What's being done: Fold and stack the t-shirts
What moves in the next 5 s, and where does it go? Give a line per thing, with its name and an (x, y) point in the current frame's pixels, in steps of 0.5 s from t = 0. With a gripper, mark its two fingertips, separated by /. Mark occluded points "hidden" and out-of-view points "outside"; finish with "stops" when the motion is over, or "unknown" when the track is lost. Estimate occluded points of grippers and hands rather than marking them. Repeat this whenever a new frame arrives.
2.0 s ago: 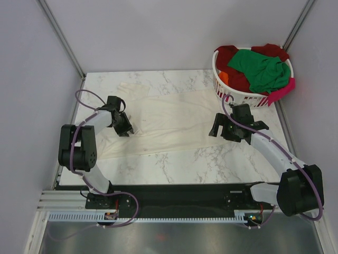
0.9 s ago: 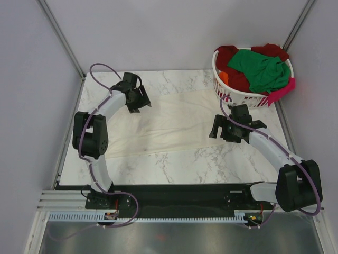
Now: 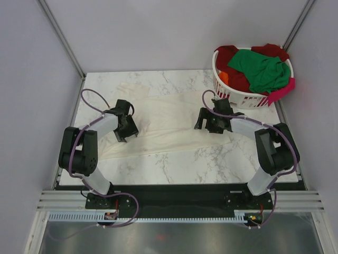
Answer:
cream t-shirt: (161, 122) (163, 129) (164, 136) (165, 138) (165, 138) (165, 138) (165, 138) (165, 138) (173, 143) stops
robot's left gripper: (126, 141)/(136, 136) (124, 156)/(134, 149) (117, 111)/(133, 104) (120, 92)/(131, 87) (125, 92)/(135, 88) (135, 93)/(135, 92) (135, 85)/(135, 85) (128, 105)/(128, 105) (126, 140)/(126, 140) (128, 143)/(128, 143) (113, 143)/(113, 143)
robot's right gripper: (195, 128)/(210, 132) (203, 143)/(217, 149) (206, 132)/(221, 137) (206, 137)/(222, 141) (206, 140)/(222, 143) (207, 143)/(223, 146) (207, 142)/(223, 144) (206, 127)/(223, 130) (204, 103)/(222, 107) (203, 99)/(218, 101) (203, 105)/(218, 106)

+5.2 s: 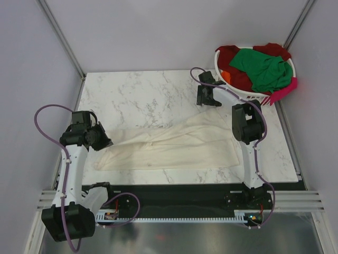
cream t-shirt: (174, 145) (174, 145) (174, 145) (171, 144) (169, 139) (167, 135) (166, 137) (166, 145) stops
robot's left gripper: (112, 143)/(112, 143) (112, 143)/(112, 143) (113, 143)/(113, 143) (112, 131)/(112, 131) (116, 102)/(116, 102) (120, 97)/(120, 97) (118, 101)/(118, 101) (117, 125)/(117, 125) (116, 140)/(118, 139) (110, 146)/(125, 138) (115, 149)/(127, 141)
robot's right gripper: (203, 105)/(217, 106) (204, 107)/(217, 108) (213, 110)/(213, 110) (213, 108)/(213, 108) (218, 107)/(218, 107) (217, 92)/(217, 92) (226, 99)/(226, 99) (232, 123)/(232, 123) (231, 136)/(236, 138) (222, 132)/(239, 137) (200, 133)/(216, 133)

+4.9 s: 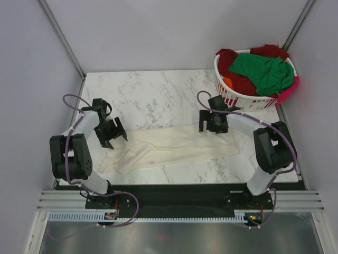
cream t-shirt: (169, 148) (154, 143) (143, 138) (144, 138) (144, 138) (145, 137) (154, 128) (162, 119) stops
robot's left gripper: (114, 148)/(126, 140) (119, 130)/(130, 124) (147, 89)/(158, 82) (123, 53)/(136, 47) (121, 137)/(135, 132) (122, 142)/(135, 139) (121, 142)/(135, 139) (121, 142)/(135, 138) (120, 142)/(134, 138) (123, 144)/(137, 140) (123, 145)/(137, 141)
robot's right gripper: (200, 131)/(216, 132) (188, 139)/(203, 139) (140, 184)/(155, 177) (150, 130)/(166, 126) (152, 96)/(166, 94) (153, 102)/(155, 102) (173, 91)/(174, 91) (171, 91)/(183, 92) (178, 125)/(192, 127) (173, 163)/(181, 162) (173, 169)/(177, 169)

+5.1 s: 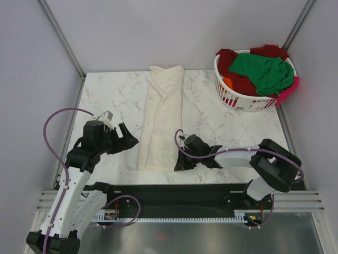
cream t-shirt: (162, 119) (164, 121) (166, 123) (166, 123) (167, 124) (167, 119) (167, 113) (167, 111) stops
robot's left gripper: (123, 145)/(137, 141) (133, 155)/(148, 152) (140, 175)/(150, 172) (146, 174)/(150, 172) (152, 176)/(152, 176) (152, 173)/(152, 173) (153, 148)/(153, 148) (149, 127)/(149, 127) (150, 115)/(150, 115) (144, 107)/(157, 103) (147, 121)/(161, 118)
robot's right gripper: (175, 170)/(176, 170) (184, 173)/(184, 173) (186, 174)/(186, 174) (185, 174)/(185, 174) (188, 176)/(188, 176) (193, 173)/(193, 173) (191, 139)/(191, 139) (186, 119)/(186, 119) (183, 108)/(183, 108) (182, 103)/(197, 103) (179, 117)/(190, 116)

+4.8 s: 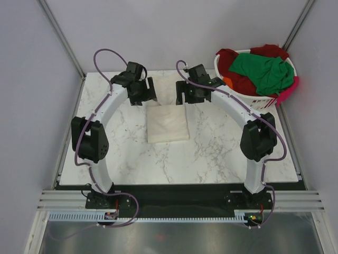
cream t-shirt: (166, 108) (166, 108) (166, 108) (166, 108) (165, 108) (165, 108) (165, 108) (169, 120) (169, 122) (169, 124) (169, 121)
robot's left gripper: (143, 105)/(157, 101) (143, 145)/(155, 142) (144, 140)/(156, 137) (145, 145)/(156, 141) (145, 143)/(154, 140) (144, 141)/(152, 139) (149, 138)/(149, 138) (152, 146)/(152, 146) (153, 147)/(153, 147) (150, 126)/(150, 126) (147, 109)/(147, 109)
robot's right gripper: (177, 104)/(191, 103) (185, 137)/(194, 137) (183, 139)/(192, 139) (184, 140)/(185, 140) (182, 140)/(183, 140) (181, 140)/(181, 140) (180, 140)/(180, 140) (189, 150)/(189, 150) (194, 142)/(195, 142) (187, 118)/(188, 118) (183, 103)/(183, 103)

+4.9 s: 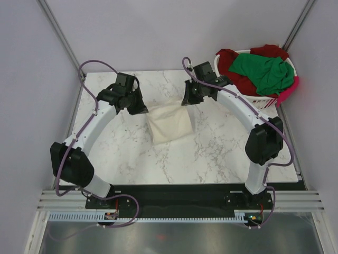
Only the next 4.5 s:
cream t-shirt: (170, 122) (169, 113) (158, 111) stops
robot's left gripper: (147, 111)/(147, 111) (146, 101)/(146, 101) (135, 105)/(135, 105) (137, 101)/(137, 101) (135, 104)/(135, 104) (134, 105)/(134, 105) (134, 105)/(134, 105) (134, 105)/(134, 105) (125, 100)/(137, 93) (130, 108)/(141, 102)
robot's right gripper: (183, 104)/(184, 104) (178, 90)/(180, 90) (172, 94)/(184, 97) (174, 99)/(176, 100) (173, 115)/(173, 115) (178, 123)/(179, 124) (158, 112)/(161, 112) (155, 124)/(156, 124) (166, 127)/(175, 126) (181, 141)/(192, 137)

